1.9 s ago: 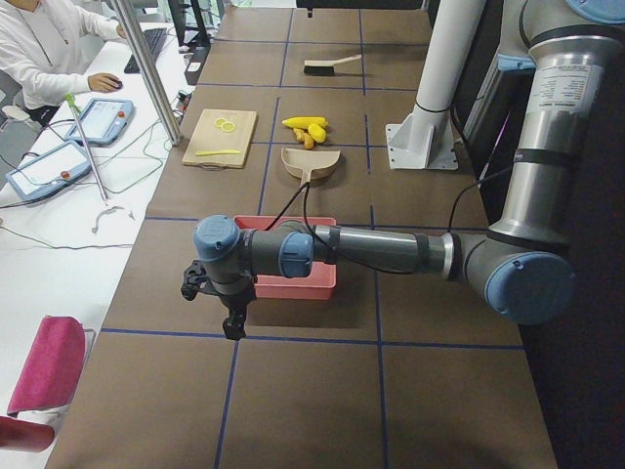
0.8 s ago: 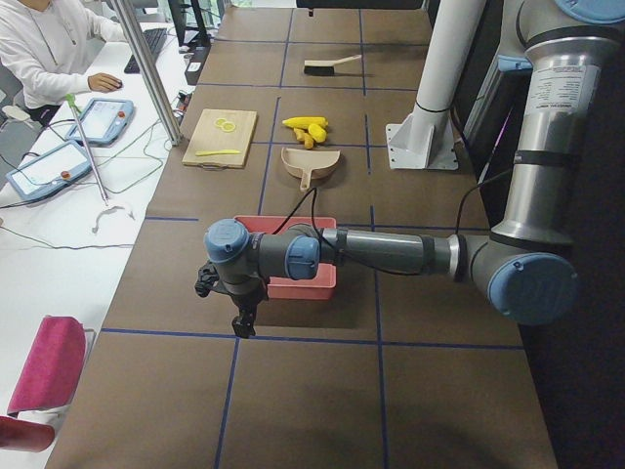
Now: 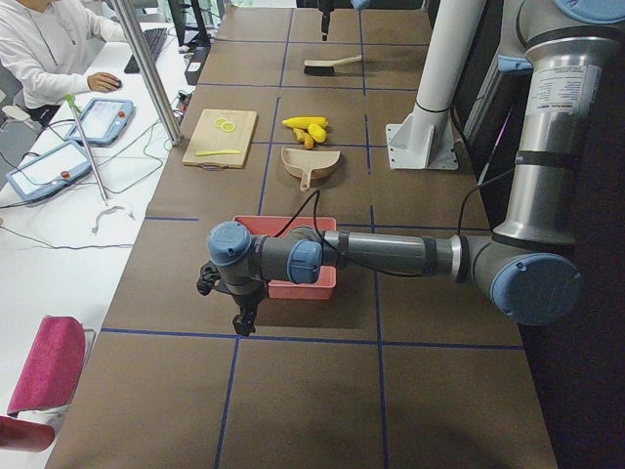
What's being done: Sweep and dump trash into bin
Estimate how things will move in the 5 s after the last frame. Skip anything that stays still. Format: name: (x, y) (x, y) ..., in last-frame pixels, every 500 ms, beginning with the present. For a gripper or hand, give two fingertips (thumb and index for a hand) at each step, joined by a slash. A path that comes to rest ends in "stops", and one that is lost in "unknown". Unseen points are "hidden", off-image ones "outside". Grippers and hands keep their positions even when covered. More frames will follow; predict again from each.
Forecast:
beige hand brush with black bristles: (329, 65) (329, 65) (329, 65) (328, 65) (327, 65) (328, 71) (329, 79) (329, 86) (330, 89) (331, 92) (332, 95)
robot's left gripper: (253, 331)/(266, 299) (256, 328)/(269, 296) (254, 326)/(268, 294) (249, 322)/(264, 291) (244, 301)/(262, 274) (247, 227)/(271, 210) (265, 183)/(288, 171) (288, 176)/(311, 166) (291, 180)/(315, 177) (300, 184)/(323, 183) (306, 185)/(315, 185)
robot's right gripper: (325, 39)/(327, 33) (337, 53)/(339, 46) (345, 67)/(347, 58) (349, 68)/(350, 62) (349, 65)/(349, 63) (348, 66)/(349, 64) (353, 76)/(353, 73) (353, 87)/(353, 84) stops

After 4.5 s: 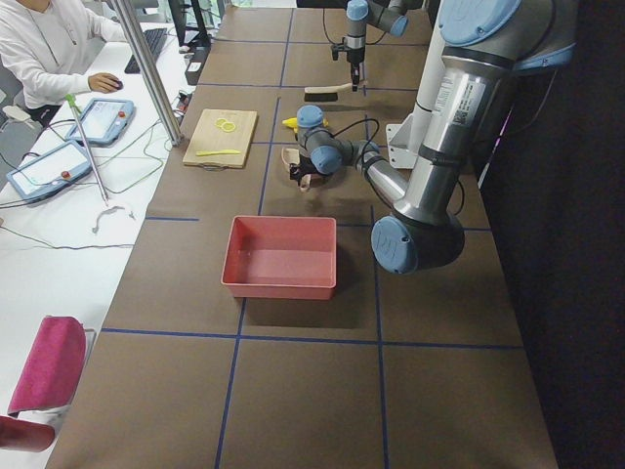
beige hand brush with black bristles: (331, 92) (332, 95) (332, 98) (333, 102) (332, 107) (331, 113) (330, 114) (328, 114) (326, 113) (324, 105) (323, 91)
beige dustpan: (310, 164) (308, 163) (307, 161) (306, 159) (307, 154) (307, 149) (307, 146) (307, 143) (306, 141) (303, 138) (300, 136)
yellow toy corn cob: (305, 122) (305, 122) (305, 122) (304, 123) (302, 126) (299, 129) (298, 128) (296, 126) (294, 124) (291, 123) (287, 122)
tan toy ginger root: hidden hidden hidden hidden hidden (304, 141) (302, 139) (300, 137) (298, 136) (295, 134) (291, 132)
robot's left gripper: (300, 184)/(322, 182) (306, 185)/(316, 185) (299, 179)/(307, 180) (300, 178)/(308, 178) (299, 173)/(307, 174) (302, 169)/(310, 169) (307, 160)/(315, 159) (307, 157)/(315, 157) (307, 157)/(315, 157) (307, 156)/(315, 156) (305, 152)/(313, 151)
robot's right gripper: (355, 90)/(354, 87) (356, 91)/(355, 88) (355, 93)/(354, 90) (355, 101)/(354, 98) (357, 108)/(357, 105) (354, 121)/(353, 118) (351, 129)/(350, 126) (351, 130)/(350, 128) (350, 130)/(349, 127) (350, 122)/(349, 120) (351, 98)/(351, 95)

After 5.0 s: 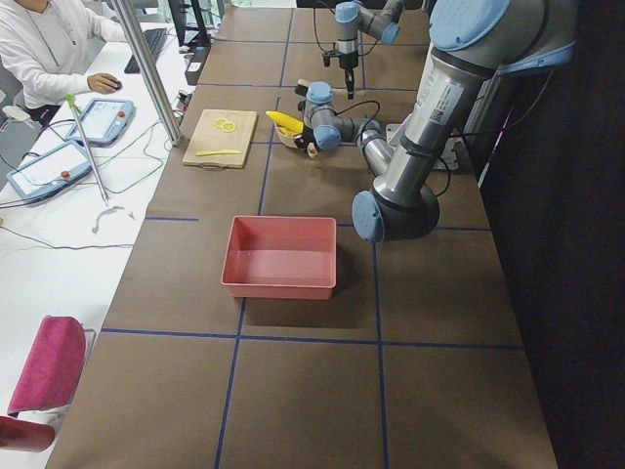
beige hand brush with black bristles: (323, 91) (324, 79) (324, 67) (324, 55) (323, 49) stops
beige dustpan: (300, 136) (286, 144) (272, 153) (258, 162) (245, 198) (243, 224) (244, 247) (244, 271) (259, 245) (279, 203) (298, 161)
yellow toy corn cob: (287, 122) (272, 129) (258, 136) (243, 142) (230, 175) (235, 194) (244, 211) (254, 228) (256, 232) stops
tan toy ginger root: (291, 132) (277, 140) (262, 148) (248, 156) (236, 193) (245, 218) (260, 241) (274, 264) (278, 270) stops
hand on the left: (113, 80)/(121, 83) (113, 80)/(121, 83) (113, 80)/(121, 83) (113, 80)/(121, 83) (112, 80)/(120, 83) (112, 80)/(120, 83) (112, 80)/(120, 83) (111, 80)/(120, 83) (110, 79)/(118, 80) (108, 78)/(116, 76) (106, 77)/(113, 71)
robot's left gripper: (305, 152)/(313, 151) (301, 147)/(309, 146) (292, 151)/(300, 149) (270, 178)/(279, 176) (256, 224)/(267, 223) (247, 265)/(260, 265) (235, 288)/(248, 290) (227, 296)/(240, 301) (239, 262)/(251, 263) (256, 198)/(267, 199) (293, 178)/(302, 178)
robot's right gripper: (351, 97)/(351, 94) (346, 79)/(346, 77) (345, 67)/(345, 64) (348, 61)/(348, 58) (346, 55)/(346, 52) stops

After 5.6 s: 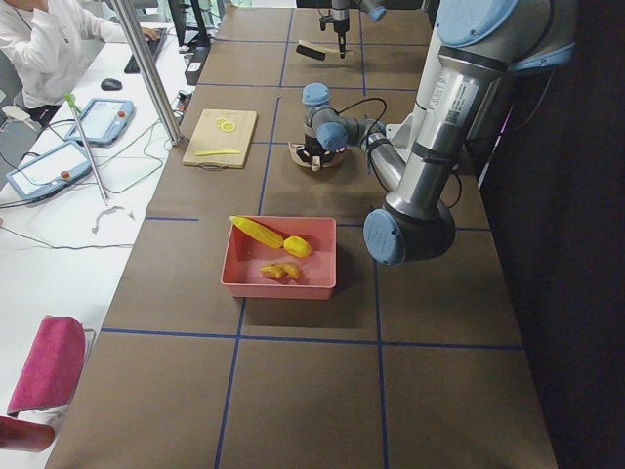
hand on the left: outside outside (88, 27)/(92, 23) (98, 48)/(104, 47) (108, 70)/(116, 71) (113, 79)/(122, 82) stops
robot's left gripper: (312, 168)/(321, 169) (310, 170)/(319, 171) (291, 166)/(315, 168) (278, 172)/(304, 173) (278, 171)/(304, 172) (277, 171)/(303, 171) (261, 205)/(288, 199) (244, 279)/(265, 256) (257, 330)/(269, 297) (257, 325)/(266, 290) (256, 328)/(265, 293)
robot's right gripper: (343, 56)/(343, 54) (342, 57)/(342, 54) (342, 58)/(341, 56) (342, 60)/(342, 57) (343, 61)/(342, 56) (341, 59)/(341, 50) (331, 42)/(332, 35) (326, 25)/(327, 18) (317, 12)/(317, 4) stops

